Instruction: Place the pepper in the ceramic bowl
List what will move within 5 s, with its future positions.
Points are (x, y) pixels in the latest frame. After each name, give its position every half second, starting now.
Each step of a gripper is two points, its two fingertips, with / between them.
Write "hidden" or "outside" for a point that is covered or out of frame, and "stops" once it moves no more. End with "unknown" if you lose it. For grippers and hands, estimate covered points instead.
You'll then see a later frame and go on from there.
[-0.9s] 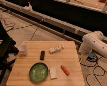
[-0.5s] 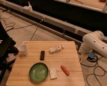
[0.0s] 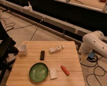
robot's right gripper: (82, 61)/(80, 51) (82, 61)/(80, 51) (82, 61)/(80, 51) (82, 61)/(80, 51) (78, 61)/(76, 52) (72, 64)/(72, 55) (71, 65)/(72, 56) (68, 69)/(69, 60) (66, 69)/(67, 60) (66, 71)/(67, 62) (65, 75)/(66, 65)

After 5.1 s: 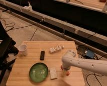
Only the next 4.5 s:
red pepper: (65, 70) (65, 70) (63, 70) (56, 69) (45, 75) (39, 75) (37, 73) (35, 75) (37, 75) (38, 75)
robot's right gripper: (64, 75)/(66, 66) (64, 74)/(65, 69) (65, 68)/(65, 67) (60, 66)/(60, 65) (45, 77)/(44, 76) (39, 77)/(38, 76) (36, 75)/(36, 73) (36, 80)/(34, 72) stops

